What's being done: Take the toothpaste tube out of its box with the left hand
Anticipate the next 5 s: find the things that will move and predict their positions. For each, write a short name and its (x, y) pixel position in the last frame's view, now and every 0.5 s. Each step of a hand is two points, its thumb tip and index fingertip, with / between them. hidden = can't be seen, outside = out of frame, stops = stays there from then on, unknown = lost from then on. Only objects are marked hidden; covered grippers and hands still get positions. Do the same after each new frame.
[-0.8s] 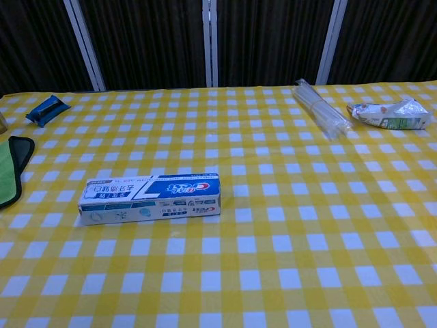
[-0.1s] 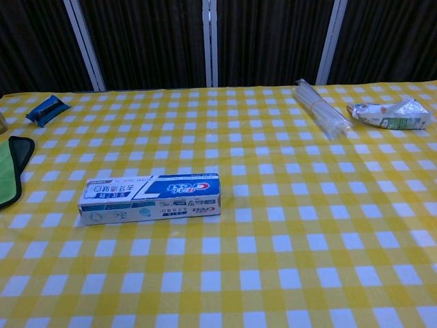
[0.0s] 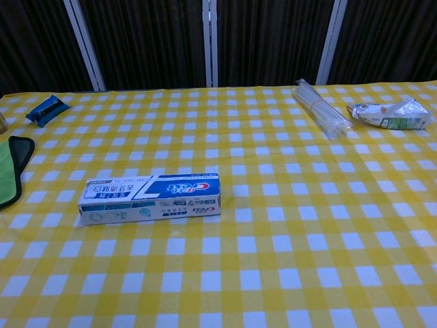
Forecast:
blue and white toothpaste box: (150, 199) (150, 199) (150, 199) (150, 199) (150, 199) (154, 192) (163, 151) (187, 71) (201, 28) (213, 17) (210, 39)
five-fingered robot hand: outside outside outside (135, 203)/(163, 156) (160, 215)/(184, 169) (170, 207)/(187, 168) (178, 162)/(193, 124) (199, 85)/(210, 40) (211, 31)/(215, 0) (217, 16)/(218, 0) (209, 45)/(216, 9)

